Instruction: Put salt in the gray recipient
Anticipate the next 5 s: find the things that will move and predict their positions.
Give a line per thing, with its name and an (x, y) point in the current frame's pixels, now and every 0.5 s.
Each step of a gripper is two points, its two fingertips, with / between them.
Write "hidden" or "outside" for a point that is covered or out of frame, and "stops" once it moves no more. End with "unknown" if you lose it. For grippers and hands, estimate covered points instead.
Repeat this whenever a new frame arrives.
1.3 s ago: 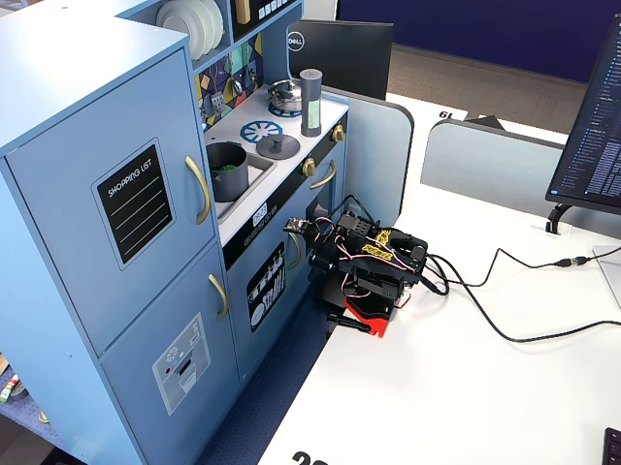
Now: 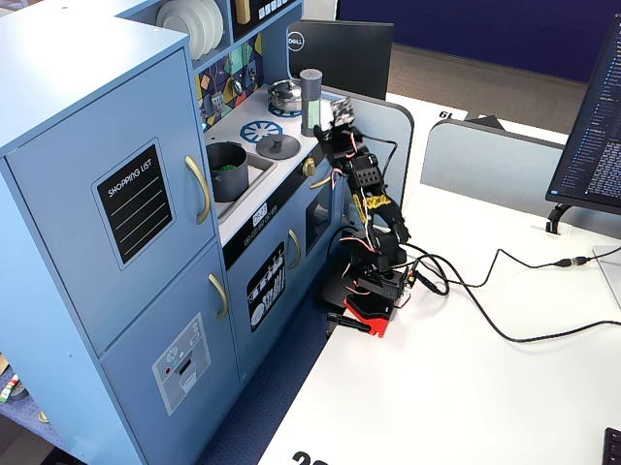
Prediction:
gray salt shaker: (310, 103) (310, 103) (310, 103) (301, 96) (264, 95) (225, 104) (209, 117) (207, 114) (206, 108) (206, 110) (284, 69)
black robot gripper: (314, 126)/(319, 126) (295, 113)/(324, 110) (285, 106)/(319, 100) (286, 89)/(308, 91) (259, 98)/(265, 79) (220, 114)/(225, 88) (201, 128)/(210, 102) (200, 125)/(208, 99) (199, 119)/(206, 93) (200, 122)/(203, 93) (270, 61)/(287, 60)

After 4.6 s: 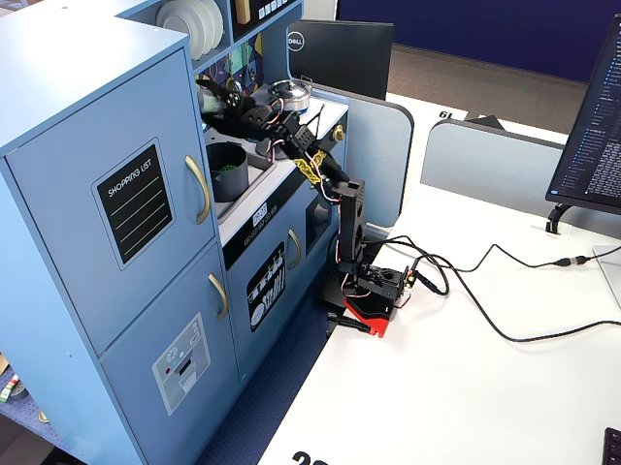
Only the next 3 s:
gray salt shaker: (205, 101) (304, 61) (308, 86) (308, 97) (308, 102) stops
black robot gripper: (199, 113)/(196, 81) (287, 48)/(310, 54) (292, 78)/(313, 79) (292, 91)/(315, 91) (294, 128)/(313, 129) (297, 183)/(310, 183) (300, 237)/(306, 238)

